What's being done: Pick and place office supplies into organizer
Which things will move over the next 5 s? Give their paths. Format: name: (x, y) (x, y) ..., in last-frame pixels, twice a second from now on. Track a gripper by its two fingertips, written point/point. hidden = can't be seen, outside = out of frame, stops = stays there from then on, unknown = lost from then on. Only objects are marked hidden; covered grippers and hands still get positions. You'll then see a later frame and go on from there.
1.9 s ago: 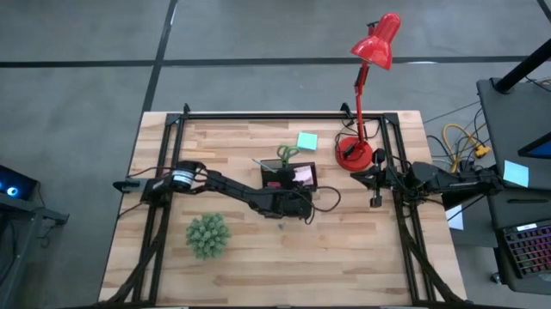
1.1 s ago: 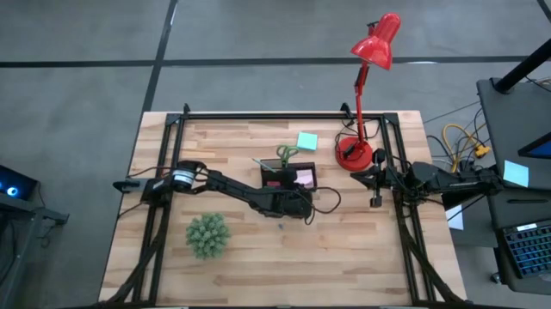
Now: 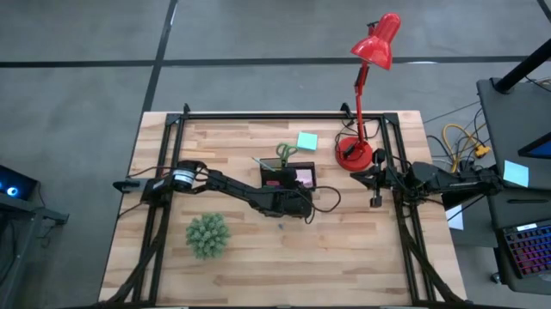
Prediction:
robot's left gripper: (303, 181)/(304, 184) (303, 178)/(306, 185) (304, 189)/(306, 197) (295, 208)/(297, 217) (280, 216)/(284, 224) (277, 217)/(282, 224) (278, 218)/(283, 225) (278, 218)/(283, 224) (282, 223)/(287, 229) stops

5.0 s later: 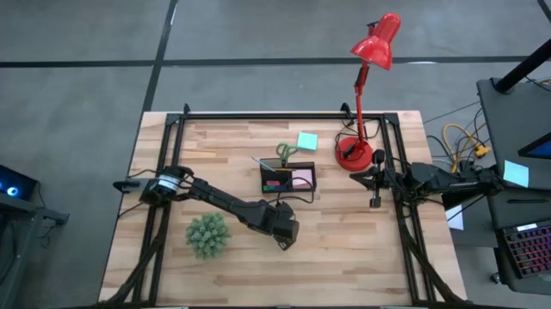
robot's left gripper: (279, 222)/(284, 229) (280, 221)/(285, 228) (281, 223)/(283, 225) (281, 224)/(282, 226) (281, 225)/(282, 227) (284, 225)/(285, 227) (285, 216)/(286, 218) (277, 198)/(278, 200) (271, 187)/(271, 189) (268, 183)/(268, 185) (268, 184)/(269, 186)

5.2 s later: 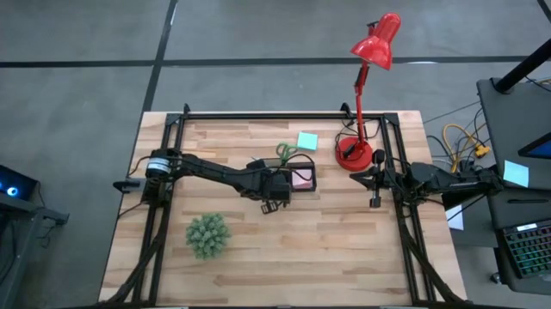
robot's left gripper: (268, 184)/(268, 185) (268, 183)/(268, 185) (267, 181)/(269, 186) (271, 177)/(272, 182) (284, 176)/(284, 176) (278, 188)/(278, 188) (264, 180)/(264, 180) (238, 169)/(238, 169) (228, 174)/(228, 174) (220, 179)/(220, 179) (220, 183)/(220, 183)

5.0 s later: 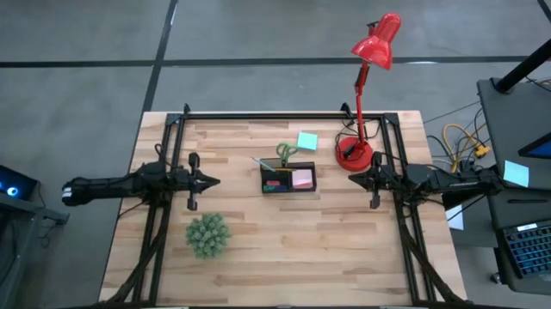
robot's right gripper: (348, 177)/(348, 177) (348, 177)/(348, 177) (349, 176)/(350, 169) (343, 160)/(348, 149) (330, 154)/(335, 143) (323, 151)/(328, 139) (311, 150)/(316, 137) (310, 149)/(314, 137) stops

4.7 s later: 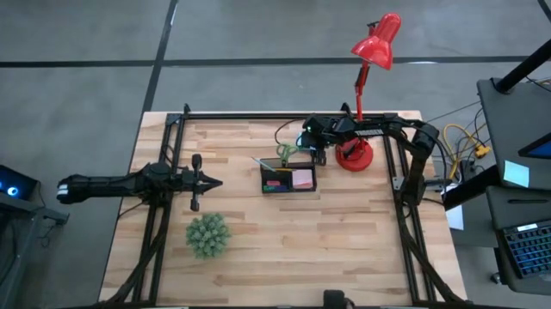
robot's right gripper: (311, 151)/(312, 141) (311, 150)/(311, 141) (312, 148)/(312, 144) (313, 147)/(313, 147) (310, 144)/(310, 143) (309, 139)/(309, 139) (311, 133)/(311, 133) (312, 132)/(312, 132) (311, 135)/(311, 135) (310, 137)/(310, 137) (306, 140)/(307, 136)

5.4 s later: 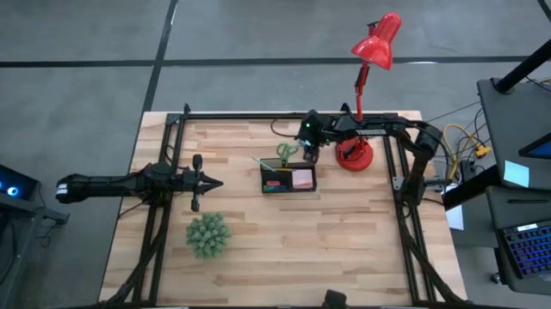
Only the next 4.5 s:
light blue sticky note pad: (307, 140) hidden hidden hidden (310, 140) (309, 137) (312, 137) (314, 147) (312, 161) (308, 171)
robot's right gripper: (306, 147)/(309, 138) (307, 148)/(310, 138) (309, 150)/(311, 145) (311, 146)/(311, 146) (313, 141)/(313, 141) (312, 138)/(312, 138) (316, 132)/(316, 132) (319, 144)/(319, 144) (315, 160)/(315, 160) (312, 170)/(312, 170)

